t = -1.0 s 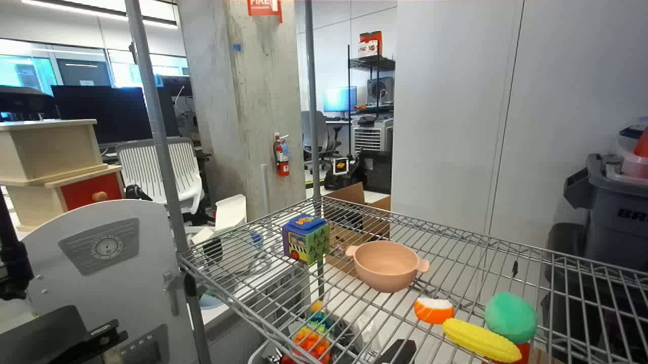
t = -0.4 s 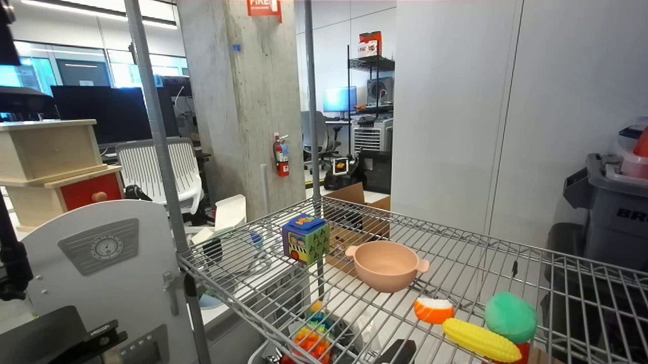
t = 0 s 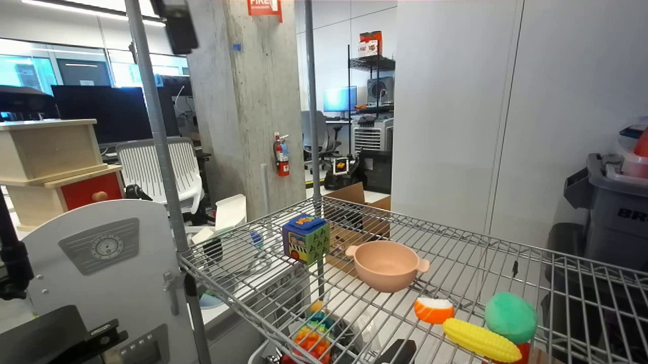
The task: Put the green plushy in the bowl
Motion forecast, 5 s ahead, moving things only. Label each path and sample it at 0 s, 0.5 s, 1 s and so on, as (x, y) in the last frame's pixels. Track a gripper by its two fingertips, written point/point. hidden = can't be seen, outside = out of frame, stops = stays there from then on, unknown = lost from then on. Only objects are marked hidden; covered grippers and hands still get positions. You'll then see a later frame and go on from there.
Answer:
green plush ball: (510, 316) (510, 316) (510, 316) (510, 316) (510, 316) (507, 312) (500, 303) (491, 297) (474, 284) (444, 245) (392, 205)
gripper: (182, 45)/(179, 52) (375, 111)/(348, 103) (552, 165)/(507, 141) (630, 279)/(588, 233) (600, 356)/(575, 306) (538, 341)/(529, 302) (497, 311)/(498, 278) (482, 299)/(484, 283) (472, 288)/(473, 283) (436, 245)/(436, 243) (383, 195)/(383, 194)

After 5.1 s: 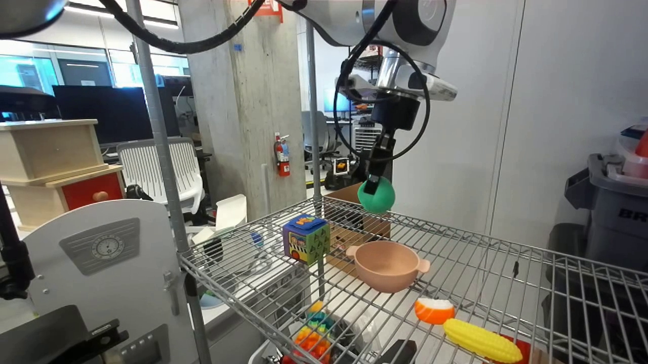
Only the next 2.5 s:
green plush ball: (377, 195) (380, 223) (383, 246) (386, 252) (388, 256) (389, 258)
gripper: (370, 194)/(371, 192) (374, 220)/(374, 219) (377, 244)/(378, 242) (378, 245)/(379, 236) (380, 229)/(378, 216) (383, 201)/(378, 190)

